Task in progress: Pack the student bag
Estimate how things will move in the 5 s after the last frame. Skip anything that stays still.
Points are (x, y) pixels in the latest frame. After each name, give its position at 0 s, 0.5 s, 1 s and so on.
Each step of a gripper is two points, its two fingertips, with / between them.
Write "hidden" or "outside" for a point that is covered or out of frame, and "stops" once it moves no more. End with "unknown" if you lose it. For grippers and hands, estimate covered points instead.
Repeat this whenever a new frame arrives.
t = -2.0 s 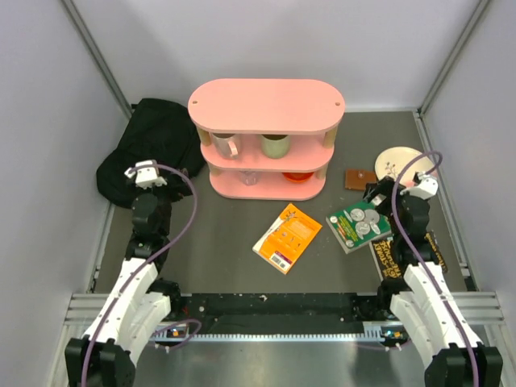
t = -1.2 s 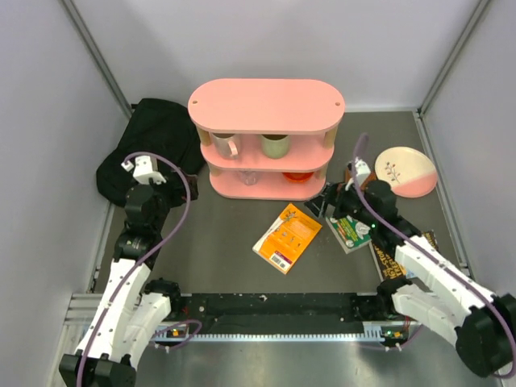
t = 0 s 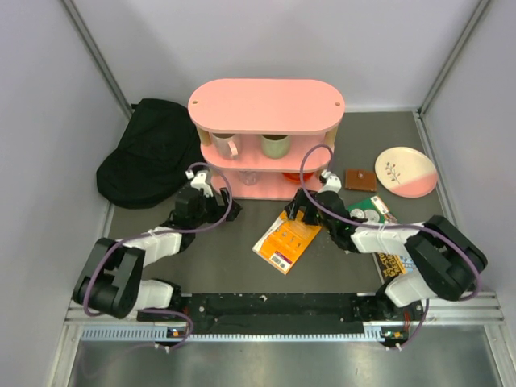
pink three-tier shelf: (267, 139) (267, 139) (271, 130) (275, 117) (275, 108) (273, 102) (272, 99) stops
pink mug: (227, 144) (227, 144) (230, 132) (234, 117) (235, 107) (235, 101) stops
green mug: (276, 143) (276, 143) (278, 134) (281, 120) (281, 110) (280, 102) (280, 99) stops
clear glass: (249, 176) (249, 176) (252, 165) (255, 152) (255, 143) (255, 137) stops
orange bowl: (298, 172) (298, 172) (300, 165) (302, 151) (302, 142) (301, 135) (300, 131) stops
robot's left gripper: (221, 208)/(242, 206) (230, 200)/(249, 200) (242, 189)/(260, 190) (251, 176)/(267, 176) (258, 169)/(273, 167) (266, 166)/(279, 163) (268, 172)/(280, 169) (259, 183)/(274, 182) (237, 183)/(256, 187) (214, 191)/(238, 193) (164, 192)/(192, 182)
robot's right gripper: (286, 207)/(308, 210) (283, 200)/(304, 203) (285, 190)/(306, 195) (289, 174)/(308, 181) (291, 161)/(306, 172) (290, 150)/(303, 164) (294, 143)/(305, 157) (296, 149)/(309, 162) (297, 174)/(315, 181) (276, 246)/(296, 244) (247, 276)/(266, 268)

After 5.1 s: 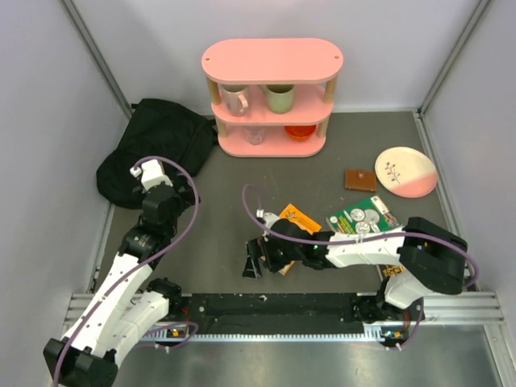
black backpack: (156, 154) (156, 154) (156, 154) (156, 154) (156, 154) (156, 154) (156, 158) (156, 164) (165, 176) (178, 189) (196, 200)
orange book: (287, 239) (297, 219) (307, 199) (309, 191) (309, 186) (308, 182) stops
green coin book: (364, 223) (369, 220) (374, 216) stops
robot's left gripper: (162, 195)/(190, 185) (162, 199)/(190, 189) (163, 200)/(191, 190) (166, 204)/(194, 195) (161, 208)/(186, 196) (139, 223)/(156, 201) (131, 212)/(142, 191) (140, 201)/(140, 201) (157, 212)/(157, 212) (174, 227)/(174, 227) (181, 227)/(181, 227)
robot's right gripper: (243, 275)/(262, 266) (260, 227)/(279, 221) (255, 207)/(273, 202) (291, 219)/(313, 222) (291, 195)/(314, 200) (280, 203)/(298, 205) (279, 207)/(296, 208) (281, 210)/(298, 211) (262, 195)/(278, 202) (224, 183)/(238, 192) (226, 192)/(226, 192)

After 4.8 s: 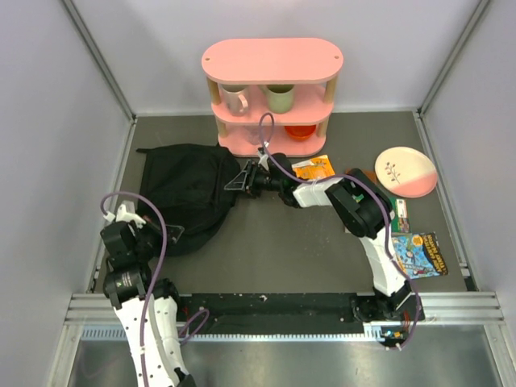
black backpack: (186, 198) (218, 203) (251, 207) (277, 210) (276, 210) (276, 210) (284, 216) (278, 216) (282, 217) (280, 216) (272, 214)
robot's left gripper: (182, 228)/(182, 228) (180, 211)/(180, 211) (210, 221)/(210, 221) (205, 217)/(219, 227) (209, 218)/(228, 212) (228, 214)/(244, 208) (246, 229)/(256, 229) (231, 232)/(249, 231) (243, 223)/(253, 222) (251, 212)/(262, 213) (237, 210)/(237, 210)
robot's right gripper: (225, 189)/(229, 192) (235, 213)/(235, 213) (291, 204)/(291, 204) (325, 210)/(325, 210) (324, 206)/(327, 207) (314, 208)/(336, 211) (302, 194)/(323, 195) (301, 191)/(319, 192) (304, 200)/(323, 201) (297, 197)/(315, 200) (304, 204)/(308, 205)

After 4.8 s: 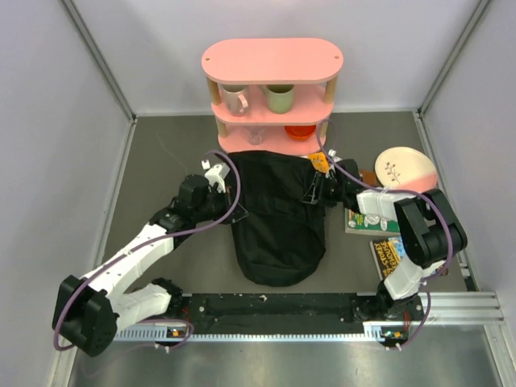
black backpack: (277, 216) (261, 208) (262, 209) stops
robot's left gripper: (246, 212)/(246, 212) (210, 196)/(226, 194) (193, 201)/(218, 197) (236, 221)/(258, 224) (275, 233)/(292, 231) (289, 237)/(298, 233) (289, 238)/(292, 237) (291, 236)/(291, 236) (276, 233)/(276, 233) (266, 239)/(280, 235) (284, 240)/(294, 232)
robot's right gripper: (302, 200)/(309, 202) (298, 213)/(309, 217) (310, 211)/(327, 214) (302, 212)/(322, 215) (307, 209)/(324, 216) (305, 211)/(312, 214) (304, 216)/(311, 219) (305, 216)/(311, 219) (307, 210)/(307, 210) (304, 205)/(304, 205) (309, 214)/(309, 214)

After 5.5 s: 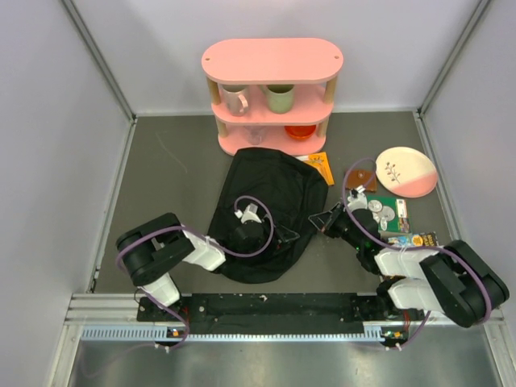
robot's left gripper: (290, 244)/(298, 236) (296, 244)/(299, 241) (297, 243)/(297, 243) (286, 241)/(286, 241) (282, 249)/(282, 249) (271, 253)/(271, 253) (271, 250)/(271, 250) (270, 250)/(270, 250) (261, 253)/(261, 253) (248, 259)/(248, 259) (252, 254)/(252, 254)
robot's right gripper: (310, 217)/(310, 217) (313, 220)/(313, 220) (314, 221)/(314, 221) (317, 215)/(317, 215) (317, 216)/(317, 216) (312, 205)/(326, 212) (290, 244)/(304, 250) (285, 249)/(286, 250) (293, 239)/(293, 239) (298, 231)/(298, 231) (298, 218)/(311, 229)

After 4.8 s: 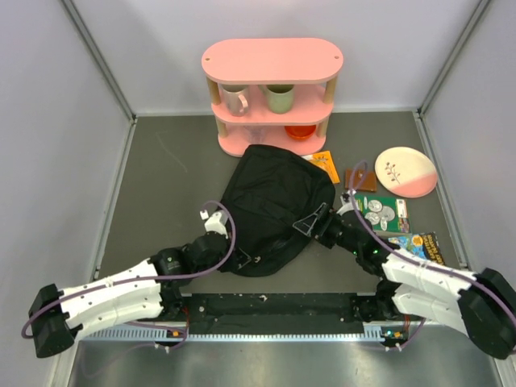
robot's left gripper: (248, 258)/(248, 258) (253, 259)/(253, 259) (256, 260)/(256, 260) (253, 259)/(253, 259) (242, 260)/(242, 260) (254, 274)/(254, 274) (272, 266)/(272, 266) (284, 270)/(284, 270) (284, 268)/(284, 268) (274, 260)/(274, 260) (254, 267)/(254, 267)
robot's right gripper: (296, 224)/(307, 231) (292, 244)/(306, 258) (272, 247)/(285, 263) (282, 250)/(282, 250) (292, 238)/(292, 238) (298, 244)/(298, 244) (304, 226)/(306, 225) (311, 231)/(327, 241) (298, 244)/(311, 256) (305, 243)/(305, 243) (310, 243)/(310, 243)

